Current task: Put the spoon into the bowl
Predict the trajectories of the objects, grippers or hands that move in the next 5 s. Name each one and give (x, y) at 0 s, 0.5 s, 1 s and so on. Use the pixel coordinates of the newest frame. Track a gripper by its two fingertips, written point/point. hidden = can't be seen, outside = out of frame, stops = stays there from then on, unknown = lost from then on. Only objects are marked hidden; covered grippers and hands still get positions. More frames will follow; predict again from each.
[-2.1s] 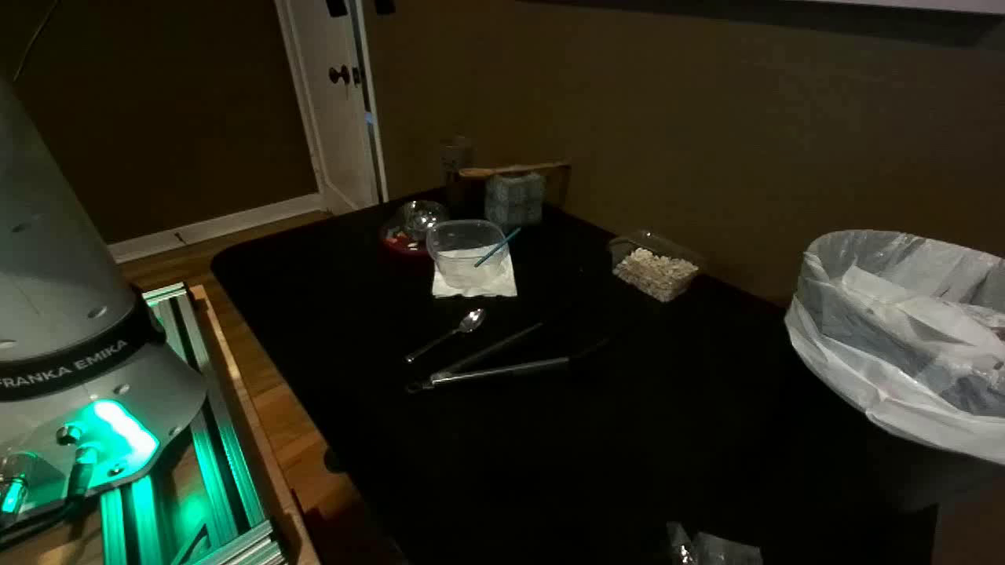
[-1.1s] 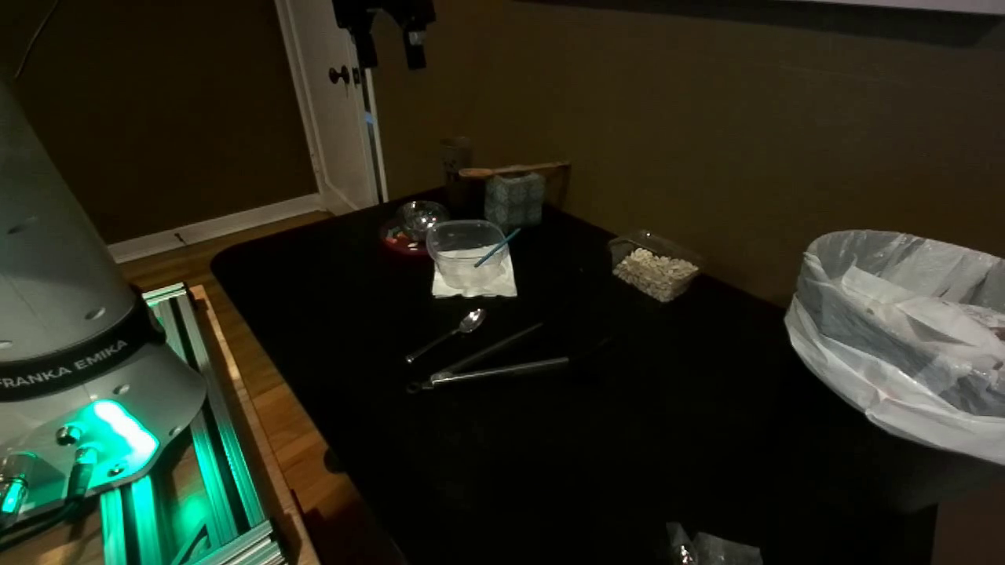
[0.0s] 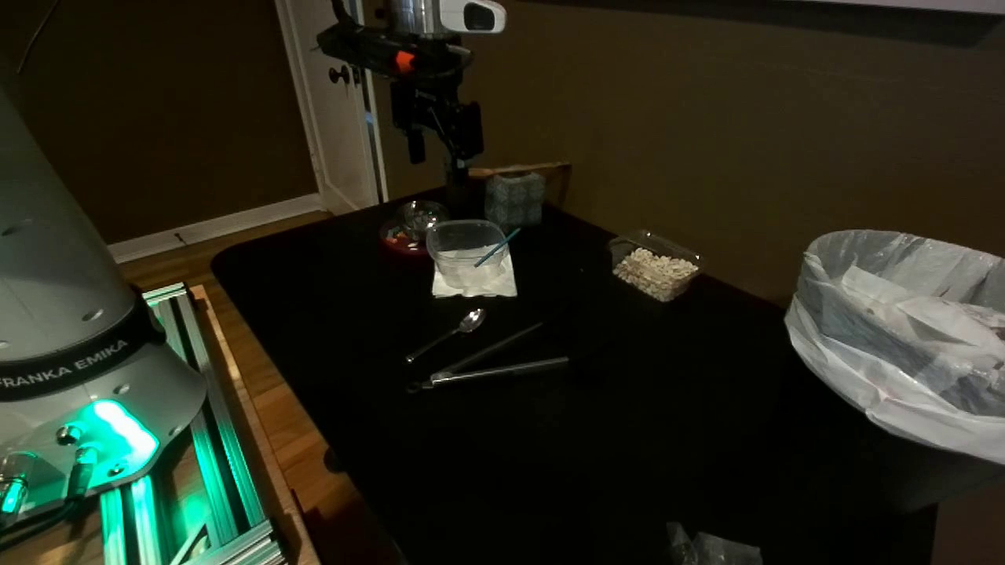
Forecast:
metal spoon: (449, 333) (449, 333) (449, 333) (449, 333) (449, 333) (449, 333) (449, 333) (450, 332) (459, 323) (478, 303) (479, 297)
gripper: (461, 182)/(421, 164) (483, 248)/(445, 226) (478, 276)/(442, 253) (480, 297)/(445, 275) (470, 321)/(438, 300) (466, 329)/(444, 314) (469, 337)/(450, 324) (459, 336)/(453, 332) (466, 319)/(462, 317) (489, 297)/(485, 295) (493, 290)/(490, 289)

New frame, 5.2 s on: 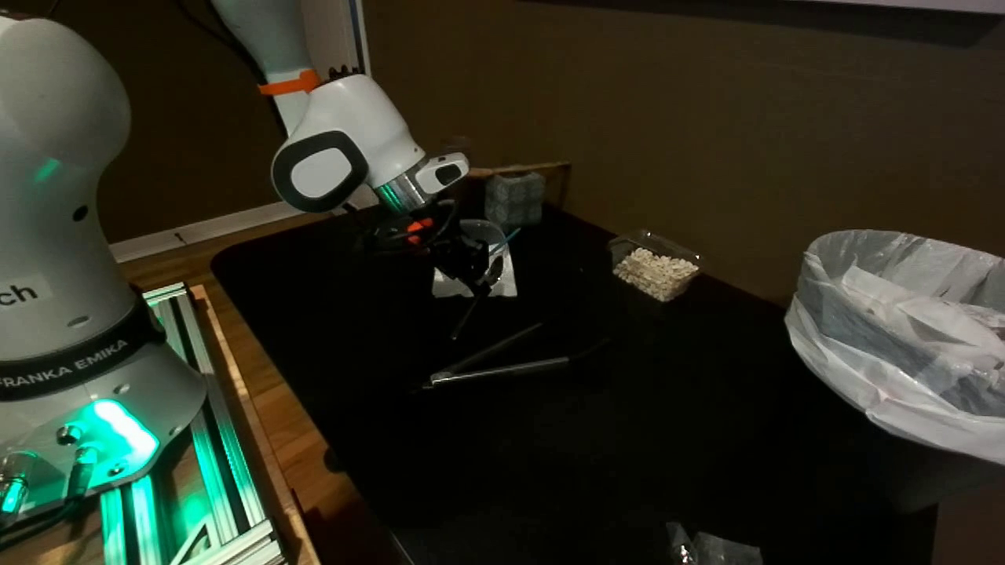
metal spoon: (479, 295) (462, 289) (455, 295) (447, 228) (446, 218) (443, 207) (445, 206) (452, 218) (460, 231) (461, 249) (460, 261)
gripper: (485, 292)/(481, 292) (469, 285)/(465, 285) (460, 295)/(455, 295) (456, 232)/(451, 233) (457, 225)/(453, 226) (439, 212)/(435, 213) (463, 207)/(459, 208) (476, 226)/(472, 226) (473, 237)/(468, 237) (468, 243)/(453, 244) (479, 230)/(441, 234)

